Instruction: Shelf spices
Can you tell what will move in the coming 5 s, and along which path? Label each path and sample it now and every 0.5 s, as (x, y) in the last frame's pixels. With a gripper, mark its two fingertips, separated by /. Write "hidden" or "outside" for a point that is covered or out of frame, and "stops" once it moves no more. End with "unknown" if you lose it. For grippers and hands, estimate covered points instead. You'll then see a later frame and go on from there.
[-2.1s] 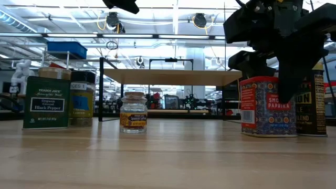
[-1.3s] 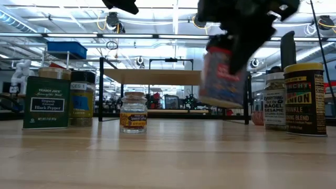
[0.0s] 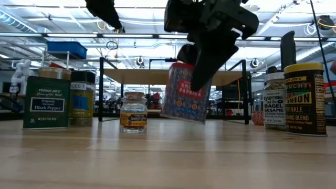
smoked paprika tin: (187, 93) (204, 100) (206, 101) (212, 107) stops
robot's left gripper: (121, 28)/(117, 21) (120, 29)/(117, 21) (116, 29)/(113, 20) (108, 25)/(103, 15) (73, 24)/(67, 10) (49, 40)/(41, 27) (52, 62)/(46, 62) (53, 65)/(49, 65) (48, 67)/(45, 68) (58, 70)/(56, 74) (58, 81)/(53, 88)
robot's right gripper: (193, 89)/(185, 92) (211, 97)/(201, 99) (212, 98)/(203, 99) (213, 98)/(202, 100) (198, 51)/(189, 61) (204, 29)/(191, 42) (210, 33)/(196, 45) (213, 34)/(198, 46) (213, 34)/(198, 46) stops

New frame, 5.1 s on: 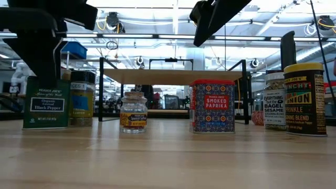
green black pepper tin: (47, 103) (47, 103) (46, 103) (44, 98) (41, 76) (110, 32) (150, 53) (162, 67) (164, 64) (169, 65) (171, 86)
robot's left gripper: (58, 81)/(53, 88) (52, 93)/(48, 102) (50, 95)/(46, 101) (42, 95)/(37, 99) (46, 74)/(38, 71) (112, 27)/(109, 18) (153, 50)/(152, 44) (166, 66)/(167, 62) (162, 65)/(161, 60) (171, 59)/(172, 55) (173, 79)/(174, 77)
robot's right gripper: (211, 33)/(197, 46) (211, 33)/(197, 46) (211, 33)/(197, 46) (214, 35)/(199, 47) (221, 17)/(206, 33) outside outside stops

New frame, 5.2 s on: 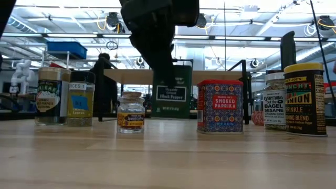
green black pepper tin: (172, 92) (173, 94) (173, 97) (174, 100) (174, 103) stops
robot's left gripper: (172, 88)/(173, 87) (174, 89)/(174, 89) (175, 89)/(176, 88) (176, 94)/(177, 94) (174, 96)/(175, 96) (171, 91)/(172, 90) (153, 51)/(151, 43) (105, 28)/(99, 18) (91, 34)/(81, 30) (91, 63)/(75, 64) (93, 77)/(77, 80)

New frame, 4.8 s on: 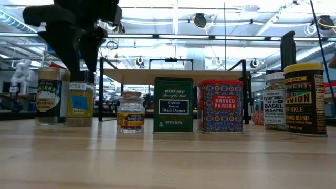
thyme jar with black lid: (81, 99) (81, 99) (81, 99) (81, 99) (81, 99) (80, 99) (80, 99) (85, 91) (99, 71) (145, 24) (201, 0)
robot's left gripper: (93, 73)/(76, 76) (95, 81)/(80, 82) (94, 81)/(81, 82) (92, 80)/(81, 82) (87, 85)/(74, 87) (85, 91)/(72, 94) (88, 89)/(78, 91) (87, 90)/(77, 91) (103, 66)/(94, 61) (146, 16)/(139, 4) outside

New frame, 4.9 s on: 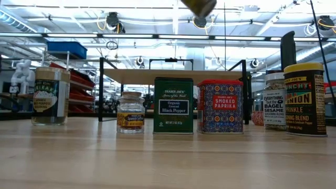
thyme jar with black lid: (193, 0) (235, 0) (247, 0) (259, 0) (256, 0) (261, 0) (261, 0) (262, 0) hidden hidden hidden
robot's left gripper: outside outside outside outside outside outside outside outside outside outside (146, 16)/(139, 9)

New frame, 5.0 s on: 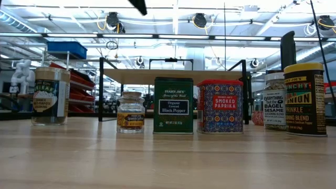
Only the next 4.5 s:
thyme jar with black lid: hidden hidden (259, 12) (257, 27) (259, 39) (263, 54) (267, 54) (265, 31) (288, 23) (298, 51)
robot's left gripper: (146, 16)/(139, 9) (136, 7)/outside outside outside (194, 8)/outside (203, 2)/outside (200, 5)/outside (200, 5)/outside (198, 7)/outside outside
robot's right gripper: outside outside (245, 3)/(248, 18) (241, 20)/(244, 34) (244, 30)/(247, 44) (247, 55)/(249, 64) (247, 56)/(249, 64) (245, 38)/(247, 50) (266, 3)/(258, 29) (275, 50)/(265, 64)

